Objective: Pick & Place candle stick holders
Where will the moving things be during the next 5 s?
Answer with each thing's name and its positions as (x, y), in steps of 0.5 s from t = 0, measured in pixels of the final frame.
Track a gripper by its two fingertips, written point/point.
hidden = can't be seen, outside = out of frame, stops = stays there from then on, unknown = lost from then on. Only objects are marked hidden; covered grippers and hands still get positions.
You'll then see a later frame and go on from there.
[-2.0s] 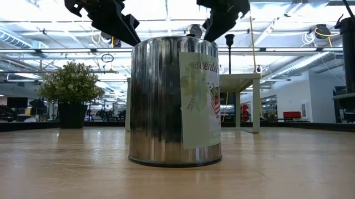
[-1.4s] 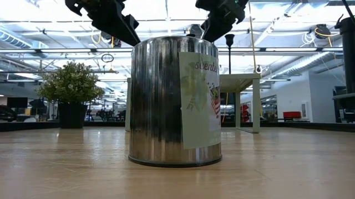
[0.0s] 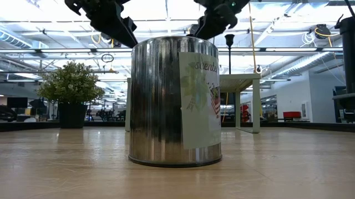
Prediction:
silver candle holder with paper label: (175, 101) (175, 101) (175, 101) (180, 95) (201, 66) (222, 37) (230, 33) (229, 46) (229, 59) stops
robot's left gripper: (141, 49)/(136, 46) (141, 48)/(136, 45) (142, 44)/(137, 40) (143, 42)/(139, 38) (141, 41)/(136, 37) (141, 42)/(136, 38) (142, 40)/(137, 36) (143, 39)/(137, 36) (142, 40)/(137, 37) (149, 31)/(145, 27) outside
robot's right gripper: (192, 50)/(190, 49) outside/(204, 1) outside (236, 51)/(208, 57) (232, 91)/(226, 92) (259, 28)/(259, 28) (236, 21)/(236, 21) (234, 46)/(234, 46) (228, 50)/(228, 51) (231, 47)/(230, 47) (234, 19)/(234, 20)

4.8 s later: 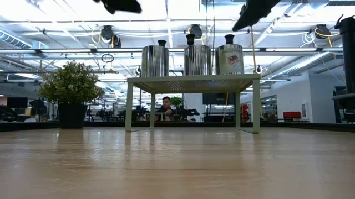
robot's left gripper: (143, 14)/(142, 10) outside (72, 16)/(72, 15) (75, 32)/(75, 32) (86, 43)/(86, 42) (88, 49)/(88, 49) (84, 54)/(84, 53) (75, 51)/(73, 51) stops
robot's right gripper: (234, 34)/(233, 34) (239, 1)/(238, 4) (256, 6)/(253, 9) (273, 25)/(273, 25) (280, 32)/(280, 32) (278, 49)/(278, 49) (277, 56)/(277, 56) stops

